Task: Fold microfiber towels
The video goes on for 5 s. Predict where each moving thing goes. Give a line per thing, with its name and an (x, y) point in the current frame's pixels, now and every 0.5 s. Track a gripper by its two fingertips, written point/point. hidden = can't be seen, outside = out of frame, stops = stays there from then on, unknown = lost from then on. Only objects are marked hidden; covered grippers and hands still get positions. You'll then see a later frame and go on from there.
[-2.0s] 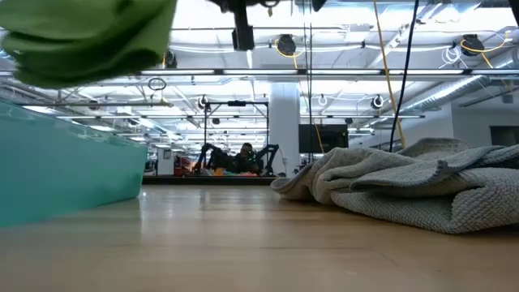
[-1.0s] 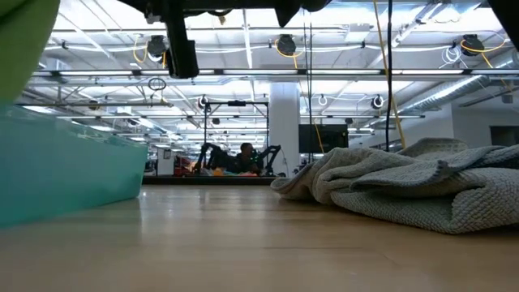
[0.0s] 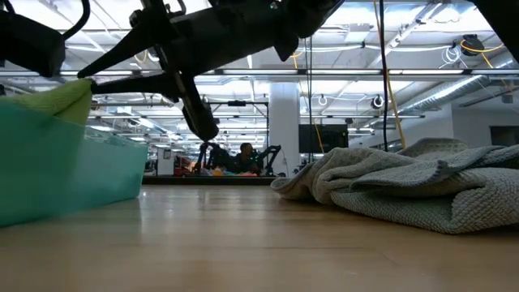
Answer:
green microfiber towel: (34, 142) (39, 150) (38, 149) (37, 148) (39, 153) (42, 160) (45, 162) (45, 167) (45, 174) stops
teal plastic bin: (65, 165) (65, 165) (67, 165) (68, 165) (70, 165) (73, 164) stops
robot's left gripper: outside outside (14, 146)/(12, 143) (12, 156)/(11, 155) (103, 150)/(103, 150) (87, 131)/(86, 130) (20, 117)/(17, 114) outside outside outside outside
robot's right gripper: (82, 81)/(88, 92) (113, 80)/(131, 109) (112, 57)/(128, 89) (115, 44)/(130, 76) (156, 32)/(170, 62) (190, 52)/(204, 78) (187, 50)/(201, 76) (209, 80)/(225, 106) (195, 68)/(211, 96) (194, 71)/(209, 98) (194, 75)/(209, 101)

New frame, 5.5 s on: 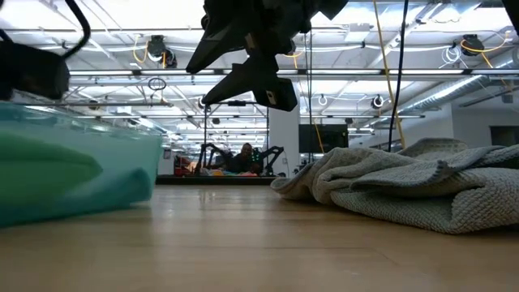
green microfiber towel: (39, 169) (36, 169) (43, 168) (77, 168) (101, 169) stops
teal plastic bin: (75, 165) (75, 165) (78, 165) (85, 167) (89, 168) stops
robot's left gripper: outside (12, 106)/(10, 104) (93, 141)/(86, 140) (127, 160)/(123, 161) (134, 136)/(131, 136) (156, 101)/(156, 99) (165, 82)/(167, 77) (172, 44)/(175, 36) (193, 0)/outside outside outside
robot's right gripper: (194, 75)/(210, 101) (190, 77)/(206, 102) (194, 57)/(210, 81) (217, 67)/(233, 85) (237, 88)/(253, 102) (331, 70)/(338, 80) (379, 56)/(375, 68) (464, 75)/(450, 93) (466, 67)/(438, 95) (436, 131)/(421, 135) (419, 140)/(419, 140)

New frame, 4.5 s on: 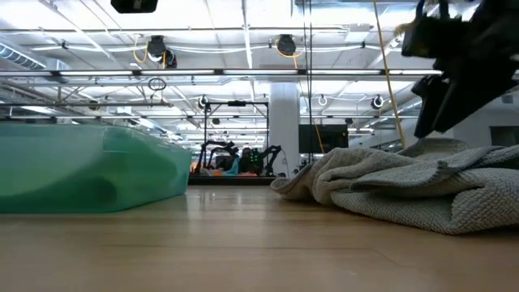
light gray waffle towel: (377, 173) (379, 170) (378, 138) (378, 106) (379, 93) (375, 93) (359, 93) (334, 113) (322, 128) stops
robot's left gripper: outside outside outside outside (296, 37)/(312, 15) (295, 35)/(297, 31) outside (261, 14)/(261, 13) (263, 31)/(263, 31) (259, 37)/(259, 37) (257, 40)/(257, 40)
robot's right gripper: (436, 131)/(421, 135) (419, 140)/(419, 140) (341, 2)/(341, 2) outside outside outside outside (380, 29)/(386, 46) (411, 61)/(415, 88) (419, 123)/(416, 136) (461, 147)/(440, 148)

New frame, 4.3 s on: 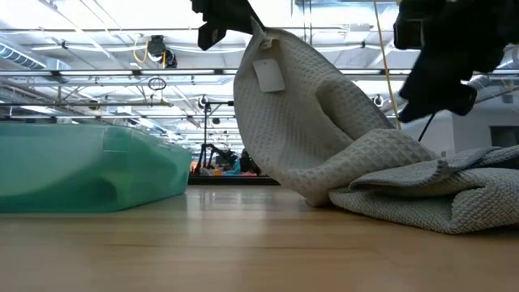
light gray waffle towel: (321, 130) (321, 131) (320, 132) (320, 128) (321, 109) (322, 90) (327, 82) (341, 109) (343, 122) (344, 131) (334, 138)
robot's left gripper: (263, 33)/(263, 33) (257, 39)/(257, 39) (257, 41)/(257, 41) (256, 42)/(256, 42) (254, 44)/(254, 44) outside outside outside (246, 29)/(246, 29) (257, 26)/(262, 6) outside
robot's right gripper: (403, 100)/(404, 120) (459, 143)/(444, 147) (459, 169)/(439, 166) (437, 183)/(428, 181) (428, 161)/(428, 161) (377, 25)/(377, 25) outside outside outside outside outside

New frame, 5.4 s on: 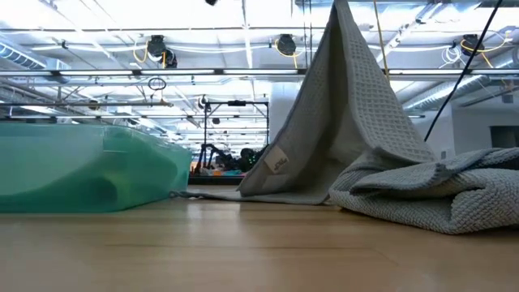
light gray waffle towel: (336, 138) (336, 138) (335, 137) (332, 133) (328, 133) (320, 137) (311, 140) (299, 152) (292, 163) (293, 174) (296, 182)
robot's left gripper: outside (319, 6)/outside (323, 30)/(333, 13) (320, 20)/(320, 19) (307, 30)/(307, 30) (304, 31)/(304, 31) (301, 22)/(301, 21) (318, 72)/(318, 71) (291, 98)/(302, 87) (240, 123)/(252, 116) (248, 132)/(253, 120)
robot's right gripper: outside outside outside outside outside/(332, 2) outside (306, 16)/(320, 32) (329, 64)/(343, 80) (374, 86)/(377, 111) (367, 121)/(375, 137) (386, 169)/(385, 171)

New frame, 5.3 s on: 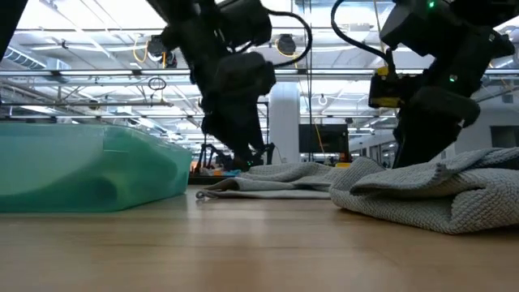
light gray waffle towel: (296, 182) (296, 182) (296, 182) (313, 170) (326, 161) (329, 159) (318, 140) (298, 88) (287, 100) (277, 137) (287, 148)
robot's left gripper: (249, 159)/(259, 147) (255, 166)/(265, 153) (248, 168)/(256, 157) (245, 173)/(251, 168) (239, 188)/(242, 192) (231, 198)/(233, 200) (246, 105)/(246, 105) (248, 11)/(248, 11) (242, 1)/(242, 1) (212, 87)/(212, 86) (187, 90)/(187, 89)
robot's right gripper: (396, 183)/(394, 183) (393, 191)/(391, 190) (393, 179)/(393, 179) (383, 113)/(383, 113) (392, 91)/(392, 91) (399, 97)/(399, 97) (394, 53)/(394, 53) outside outside (366, 67)/(366, 67) (410, 81)/(410, 81)

